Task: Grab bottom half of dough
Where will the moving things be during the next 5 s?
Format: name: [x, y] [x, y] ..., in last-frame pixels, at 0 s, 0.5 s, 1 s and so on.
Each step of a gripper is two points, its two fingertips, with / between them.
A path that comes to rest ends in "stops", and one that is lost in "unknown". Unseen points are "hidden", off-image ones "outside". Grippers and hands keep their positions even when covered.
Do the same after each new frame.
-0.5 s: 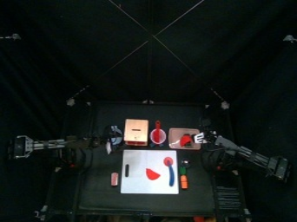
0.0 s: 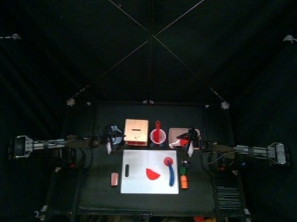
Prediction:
robot's left gripper: [126, 136]/[127, 146] [128, 136]/[128, 147] [129, 139]/[129, 149] [137, 155]/[139, 161] [142, 165]/[145, 171] [146, 162]/[144, 173] [153, 173]/[148, 183] [156, 171]/[150, 180] [156, 173]/[150, 182] stops

